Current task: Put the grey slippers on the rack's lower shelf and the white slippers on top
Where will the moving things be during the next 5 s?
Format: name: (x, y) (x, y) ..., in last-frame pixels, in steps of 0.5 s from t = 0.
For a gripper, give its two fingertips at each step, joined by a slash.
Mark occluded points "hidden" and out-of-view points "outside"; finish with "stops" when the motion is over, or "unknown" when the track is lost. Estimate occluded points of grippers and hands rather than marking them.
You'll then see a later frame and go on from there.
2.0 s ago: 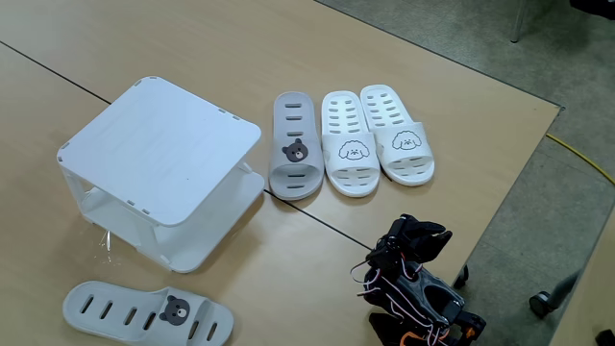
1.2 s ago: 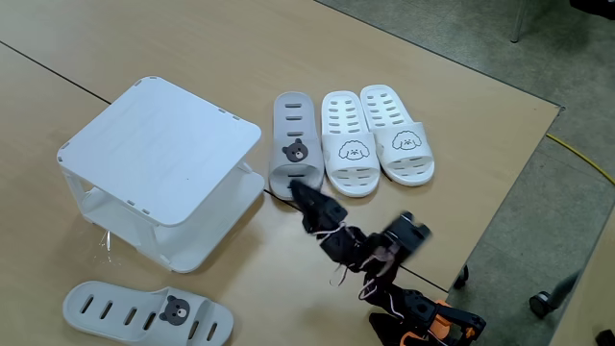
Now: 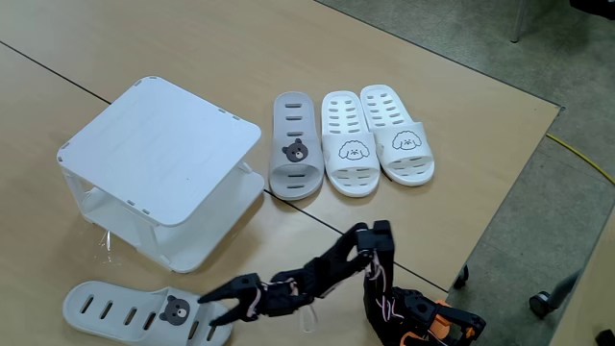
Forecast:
grey bear slipper: (149, 315) (179, 294) (209, 272) (227, 251) (193, 235) (160, 220) (163, 225) stops
gripper: (197, 303)/(204, 318) (162, 305)/(168, 319) (191, 290)/(191, 291) (258, 221)/(258, 221) (212, 216)/(212, 217) (168, 206)/(169, 206) (172, 212)/(176, 232) (216, 212)/(217, 225) (277, 203)/(277, 204) (294, 161)/(290, 176) (292, 142)/(287, 155)

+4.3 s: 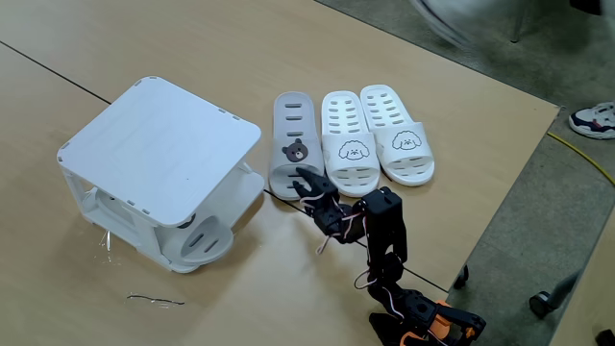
grey bear slipper: (295, 146) (295, 146) (294, 143) (323, 140) (292, 179) (257, 224) (218, 197) (198, 184) (203, 188) stops
gripper: (297, 169)/(295, 177) (290, 145)/(286, 160) (297, 137)/(297, 138) (326, 135)/(326, 135) (298, 172)/(298, 173) (266, 214)/(266, 214) (232, 182)/(232, 182) (208, 162)/(208, 167) (242, 172)/(243, 192) (310, 183)/(310, 183) (360, 154)/(355, 168)

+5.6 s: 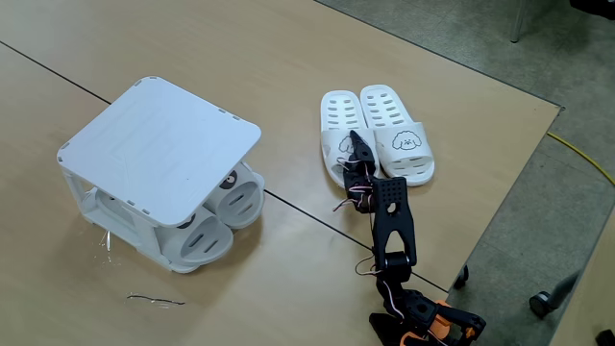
white puppy slipper: (348, 141) (301, 146) (235, 154) (183, 159) (158, 159) (136, 159) stops
white puppy slipper: (398, 136) (398, 136) (398, 136) (398, 136) (398, 136) (398, 136) (398, 136) (398, 135) (398, 133) (398, 126) (387, 117)
gripper: (351, 133)/(350, 137) (361, 74)/(360, 75) (302, 106)/(301, 106) (173, 140)/(173, 140) (158, 135)/(158, 154) (236, 122)/(236, 138) (311, 160)/(311, 160) (395, 170)/(395, 170) (407, 143)/(400, 156) (408, 129)/(400, 141) (411, 96)/(411, 96)

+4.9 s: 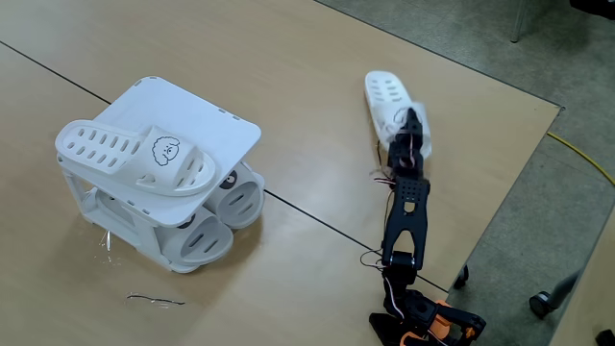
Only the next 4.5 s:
white puppy slipper: (398, 117) (318, 112) (239, 107) (193, 110) (196, 124) (200, 131) (203, 132) (202, 131) (197, 128) (184, 123)
gripper: (410, 109)/(409, 109) (337, 43)/(336, 44) (242, 72)/(242, 73) (204, 102)/(204, 103) (208, 109)/(206, 125) (230, 109)/(229, 126) (243, 121)/(241, 138) (276, 154)/(276, 155) (268, 143)/(268, 143) (276, 139)/(276, 139)

